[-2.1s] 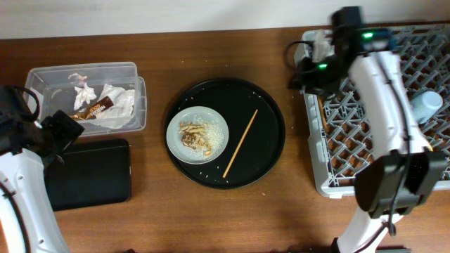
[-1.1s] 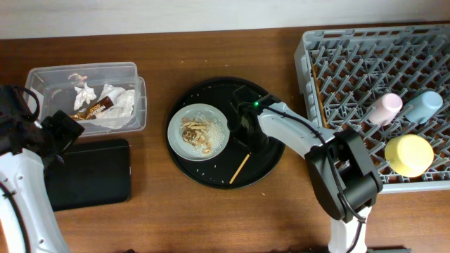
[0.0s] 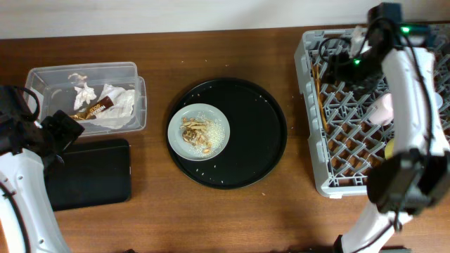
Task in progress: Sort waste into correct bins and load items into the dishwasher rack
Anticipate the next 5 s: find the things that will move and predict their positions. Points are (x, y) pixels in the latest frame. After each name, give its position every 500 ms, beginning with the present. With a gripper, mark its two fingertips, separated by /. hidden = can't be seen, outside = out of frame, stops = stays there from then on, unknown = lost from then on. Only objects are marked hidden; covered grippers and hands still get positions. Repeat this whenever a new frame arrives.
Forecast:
small grey plate: (198, 132) (198, 132) (198, 132) (198, 133) (198, 133) (198, 135) (193, 139) (110, 146) (92, 147) (85, 147) (79, 148)
rice and food scraps: (201, 134) (201, 134) (201, 134) (201, 134) (200, 134) (199, 136) (188, 139) (107, 151) (90, 160) (85, 168) (80, 176)
robot's left gripper: (47, 163)/(75, 130) (48, 163)/(75, 130) (137, 147)/(163, 128) (217, 125)/(244, 129) (225, 138)/(237, 140) (230, 144)/(230, 144) (233, 144)/(233, 144) (140, 117)/(140, 117) (99, 125)/(99, 125) (82, 122)/(82, 122) (64, 123)/(64, 123)
robot's right gripper: (322, 82)/(345, 88) (402, 107)/(437, 134) stops

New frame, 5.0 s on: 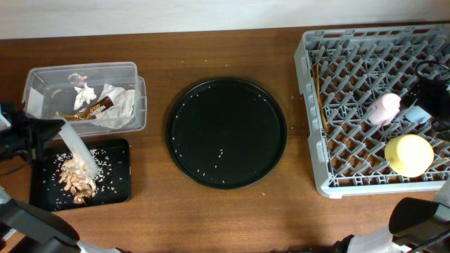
small grey plate: (79, 148) (80, 149) (82, 151) (195, 108) (212, 112) (205, 130) (205, 130) (205, 130) (205, 130) (213, 128) (311, 75)
robot's left gripper: (65, 123)/(65, 123) (58, 127)/(58, 127) (69, 133)/(69, 133) (229, 110)/(229, 110) (244, 123)/(244, 123) (220, 124)/(252, 131) (44, 141)/(81, 115) (36, 153)/(72, 125) stops
robot's right gripper: (401, 107)/(437, 134) (401, 107)/(437, 134) (401, 107)/(437, 134) (401, 107)/(437, 134) (401, 107)/(436, 134) (401, 107)/(437, 134) (401, 107)/(436, 134) (331, 89)/(359, 108) (223, 118)/(250, 116) (229, 132)/(236, 132) (333, 56)/(333, 56)

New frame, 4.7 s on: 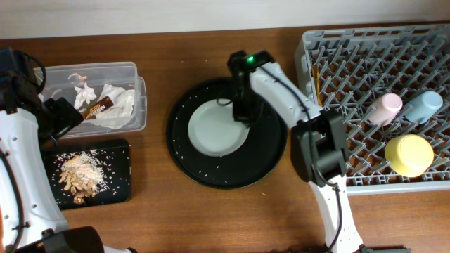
small grey plate: (219, 127) (373, 39) (348, 51) (344, 55) stops
robot's left gripper: (36, 153)/(72, 125) (36, 153)/(72, 125) (36, 153)/(72, 125) (36, 153)/(72, 125) (36, 153)/(72, 125) (36, 153)/(72, 125) (36, 153)/(72, 125) (36, 153)/(72, 125) (37, 154)/(73, 125) (86, 139)/(127, 122) (105, 165)/(142, 155)
robot's right gripper: (247, 129)/(247, 129) (410, 46)/(410, 46) (377, 49)/(377, 49) (351, 73)/(396, 88) (308, 143)/(349, 149) (306, 149)/(337, 144) (318, 148)/(350, 147) (317, 152)/(354, 150) stops

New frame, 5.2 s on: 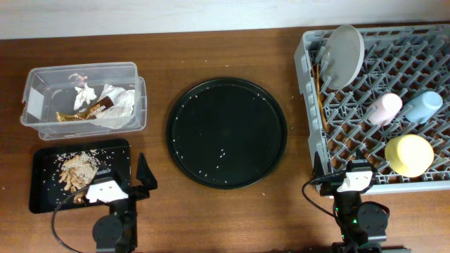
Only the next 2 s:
robot's left gripper: (106, 164)/(141, 155) (102, 165)/(142, 160) (109, 163)/(148, 161) stops

